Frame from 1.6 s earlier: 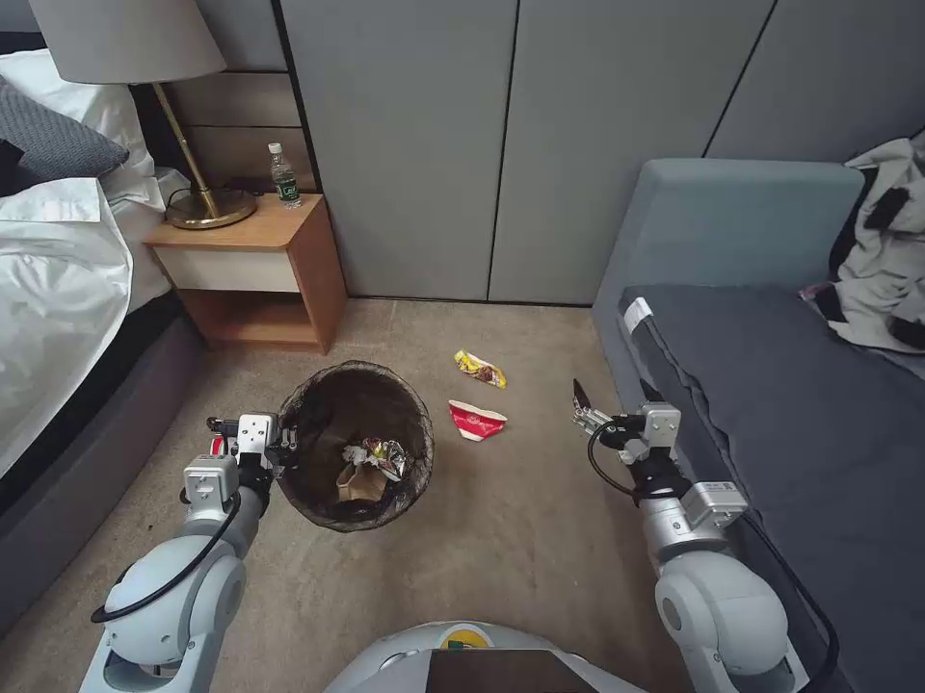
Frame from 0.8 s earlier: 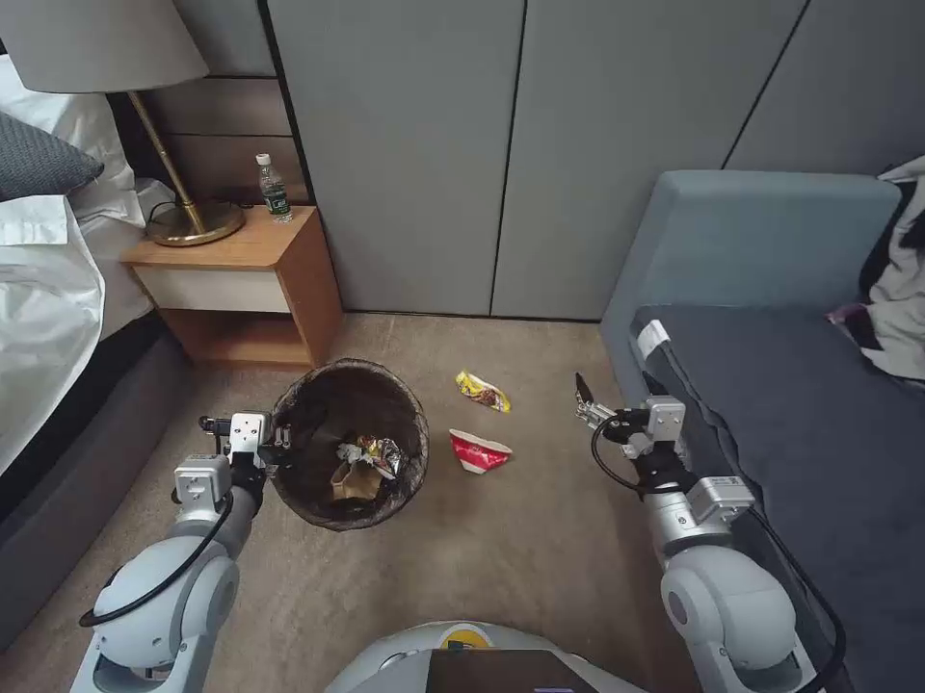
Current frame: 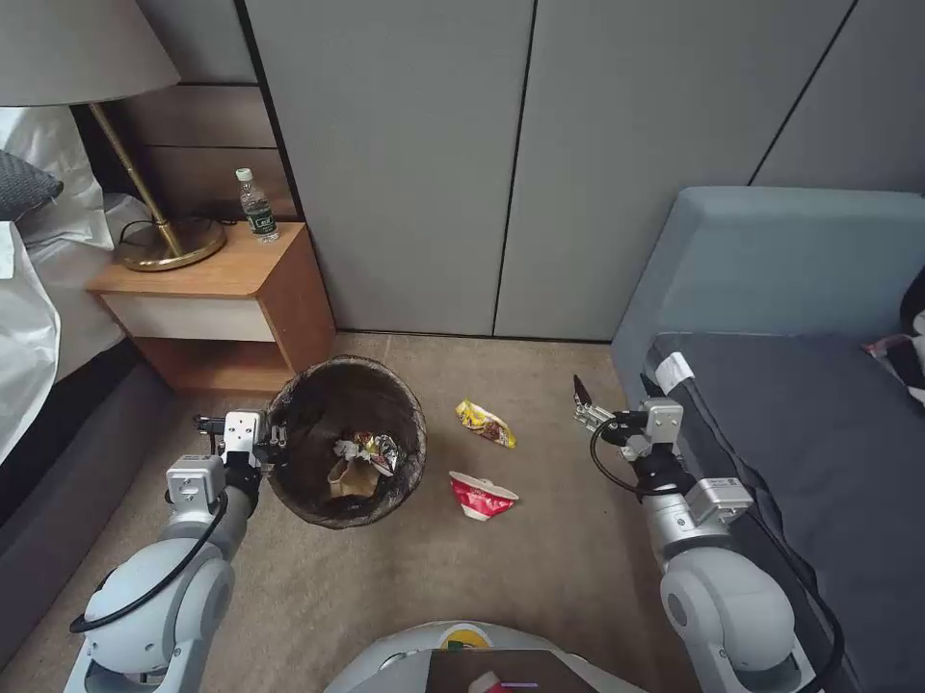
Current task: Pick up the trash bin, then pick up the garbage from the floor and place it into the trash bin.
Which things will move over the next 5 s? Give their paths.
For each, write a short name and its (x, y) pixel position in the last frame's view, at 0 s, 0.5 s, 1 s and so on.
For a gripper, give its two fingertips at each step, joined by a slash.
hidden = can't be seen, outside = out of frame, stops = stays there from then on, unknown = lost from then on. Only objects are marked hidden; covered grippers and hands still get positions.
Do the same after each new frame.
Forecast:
round trash bin with dark liner: (345, 442) (345, 444) (344, 448) (340, 457) (340, 462) (343, 458) (344, 454) (348, 452) (351, 454) (355, 457) (360, 461)
red and white paper container: (481, 497) (481, 497) (481, 497) (481, 497) (481, 497) (481, 497) (481, 497) (481, 497) (480, 495) (488, 468) (503, 409)
robot's left gripper: (285, 405)/(287, 405) (280, 401)/(282, 401) (280, 405)/(282, 405) (275, 418)/(277, 418) (274, 423)/(277, 423) (278, 419)/(280, 419) (279, 412)/(281, 412) (287, 414)/(289, 414) (290, 416)/(291, 416) (295, 418)/(296, 418) (300, 420)/(302, 420)
robot's right gripper: (640, 378)/(577, 379) (626, 377)/(565, 383) (565, 383)/(518, 407) (538, 433)/(502, 461) (529, 451)/(498, 483) (520, 465)/(491, 498) (501, 468)/(473, 500) (488, 481)/(469, 503) (478, 493)/(475, 497) (487, 467)/(487, 467) (508, 406)/(508, 406)

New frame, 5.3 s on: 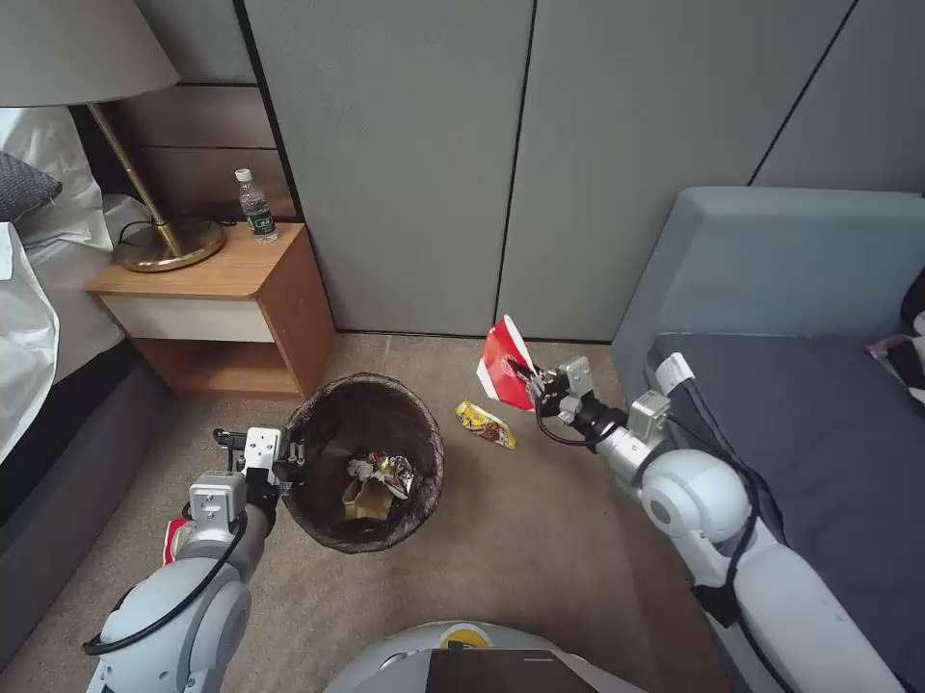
red and white paper container: (507, 367) (439, 385) (370, 403) (361, 436) (360, 448) (358, 461) (356, 469) (352, 462) stops
yellow snack bag: (486, 424) (486, 424) (486, 424) (486, 424) (486, 424) (486, 424) (486, 424) (486, 424) (486, 424) (486, 430) (486, 444)
robot's left gripper: (303, 421)/(305, 421) (308, 419)/(310, 419) (311, 420)/(313, 420) (311, 417)/(313, 417) (310, 414)/(312, 414) (308, 415)/(310, 416) (301, 416)/(303, 416) (296, 407)/(298, 407) stops
robot's right gripper: (511, 361)/(511, 361) (456, 353)/(455, 353) (375, 402)/(375, 402) (364, 422)/(355, 436) (376, 410)/(342, 456) (456, 326)/(407, 366) (569, 284)/(512, 308) (654, 351)/(586, 361) (661, 399)/(590, 406) stops

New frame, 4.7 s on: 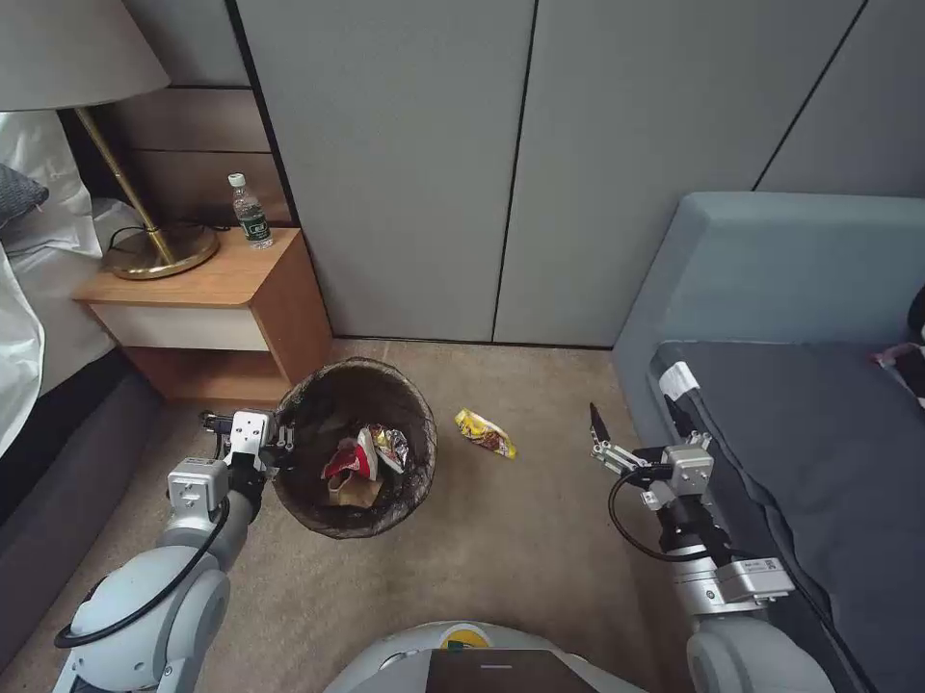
round trash bin with dark liner: (356, 448) (356, 448) (356, 449) (351, 456) (346, 462) (341, 469) stops
red and white paper container: (353, 459) (353, 459) (353, 459) (348, 466) (344, 474) (340, 481) stops
yellow snack bag: (486, 433) (487, 450) (488, 468) (489, 470) (489, 472) stops
robot's left gripper: (294, 403)/(296, 403) (295, 403)/(297, 403) (295, 403)/(297, 403) (293, 403)/(295, 403) (274, 417)/(276, 417) (279, 426)/(281, 426) stops
robot's right gripper: (663, 401)/(593, 407) (661, 402)/(591, 409) (660, 401)/(590, 408) (642, 394)/(577, 405) (551, 393)/(508, 418) (531, 411)/(496, 437) (513, 434)/(481, 459) (512, 449)/(481, 473) (503, 457)/(473, 481) (497, 464)/(469, 486) (490, 475)/(478, 484)

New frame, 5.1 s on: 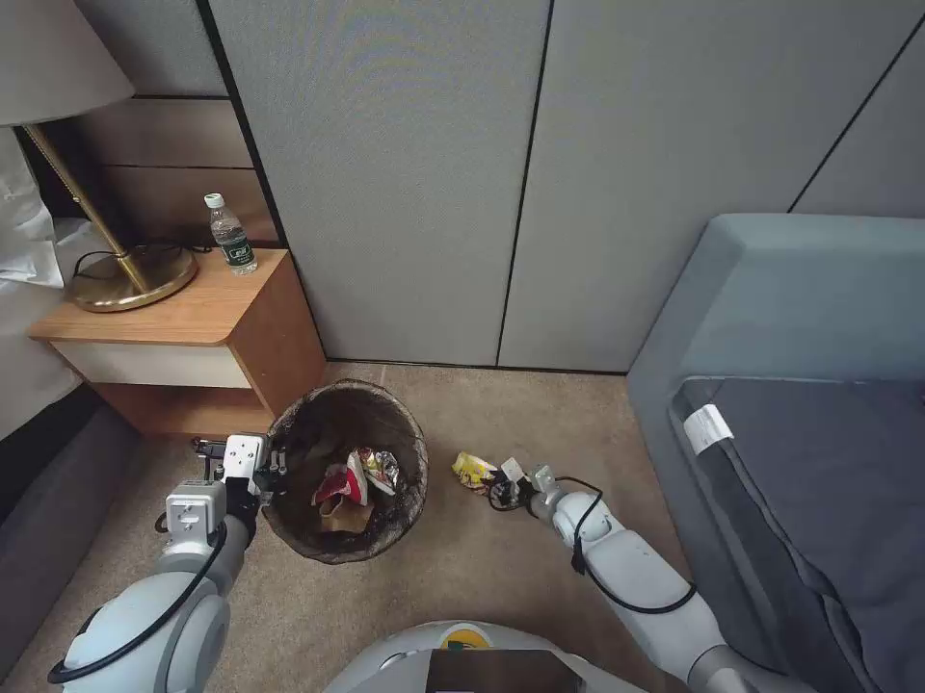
yellow snack bag: (484, 476) (488, 478) (493, 460) (500, 432) (492, 393) (460, 352) (402, 371) (337, 406) (338, 436) (349, 462) (352, 473)
robot's left gripper: (284, 428)/(286, 429) (283, 434)/(285, 434) (285, 440)/(287, 440) (286, 442)/(288, 442) (289, 434)/(291, 434) (298, 427)/(300, 427) stops
robot's right gripper: (489, 476)/(480, 483) (491, 477)/(491, 478) (503, 458)/(503, 458) (509, 433)/(509, 433) (518, 380)/(518, 380) (484, 342)/(484, 342) (420, 352)/(419, 353) (362, 401)/(362, 401) (358, 429)/(358, 429) (363, 436)/(363, 436) (379, 429)/(357, 457)

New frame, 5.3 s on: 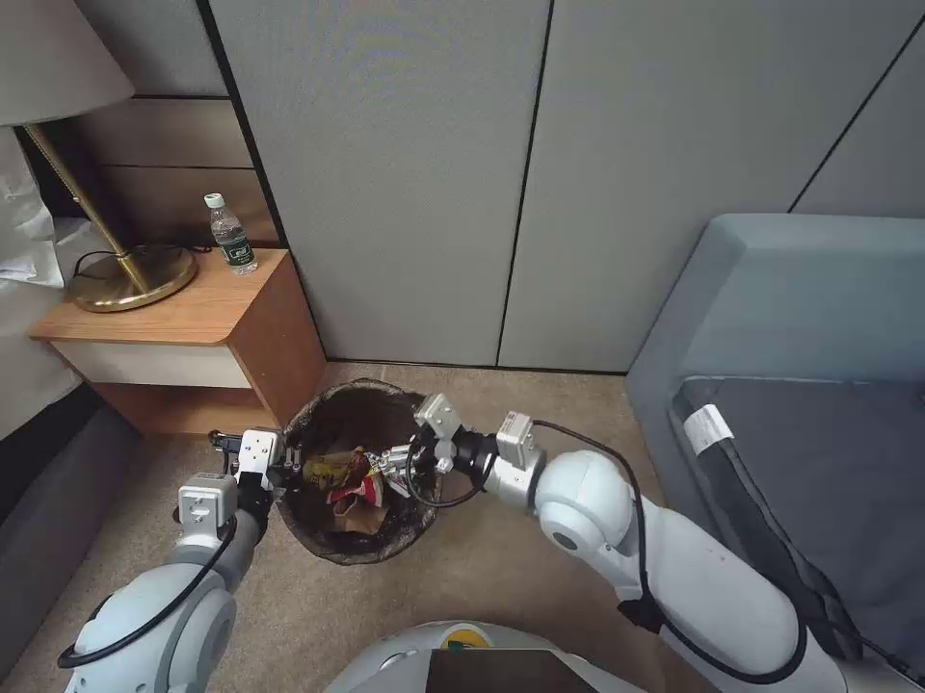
round trash bin with dark liner: (358, 471) (359, 469) (354, 465) (346, 457) (344, 456) (345, 460) stops
red and white paper container: (356, 484) (356, 480) (351, 476) (342, 467) (338, 465) (339, 469) (338, 472) stops
yellow snack bag: (347, 466) (349, 463) (343, 459) (335, 450) (333, 447) (334, 450) (332, 452) stops
robot's left gripper: (302, 426)/(303, 426) (299, 425)/(301, 425) (294, 423)/(296, 423) (285, 411)/(287, 411) (284, 408)/(285, 409) (286, 411)/(288, 411) (284, 415)/(286, 415) stops
robot's right gripper: (396, 401)/(360, 445) (487, 322)/(436, 357) (612, 348)/(548, 360) (633, 391)/(565, 397) (658, 402)/(586, 407) (671, 402)/(598, 409) (671, 402)/(599, 410) (670, 400)/(600, 407) (671, 403)/(601, 409) (668, 402)/(598, 410) (663, 402)/(595, 410)

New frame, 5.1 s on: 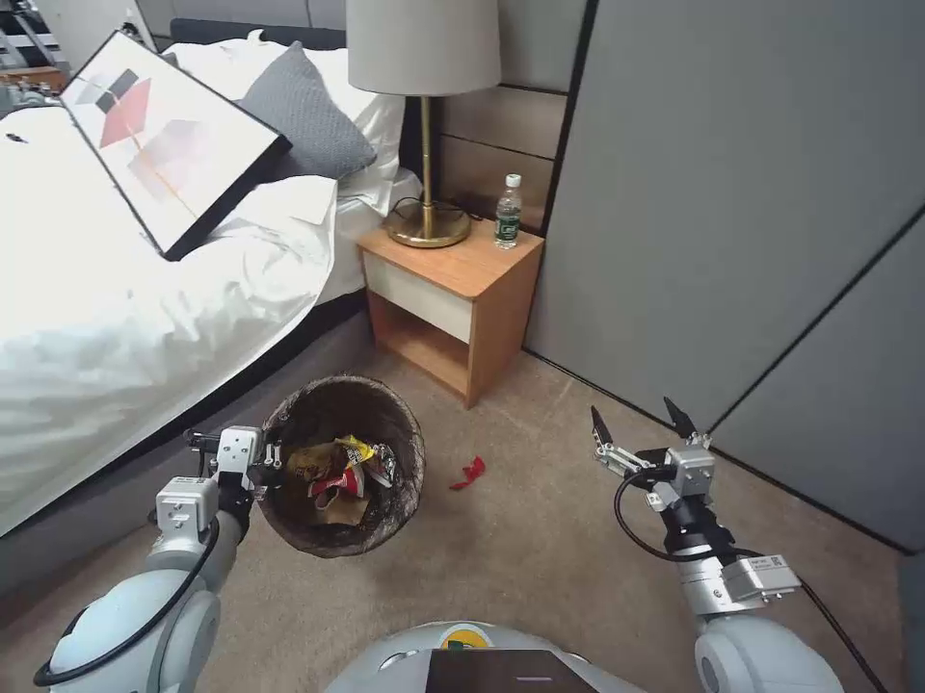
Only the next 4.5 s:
robot's right gripper: (663, 403)/(595, 410) (661, 405)/(593, 413) (636, 417)/(575, 422) (576, 426)/(527, 428) (544, 451)/(499, 456) (529, 459)/(488, 466) (531, 460)/(493, 469) (533, 463)/(497, 474) (531, 472)/(496, 486) (529, 475)/(495, 489)

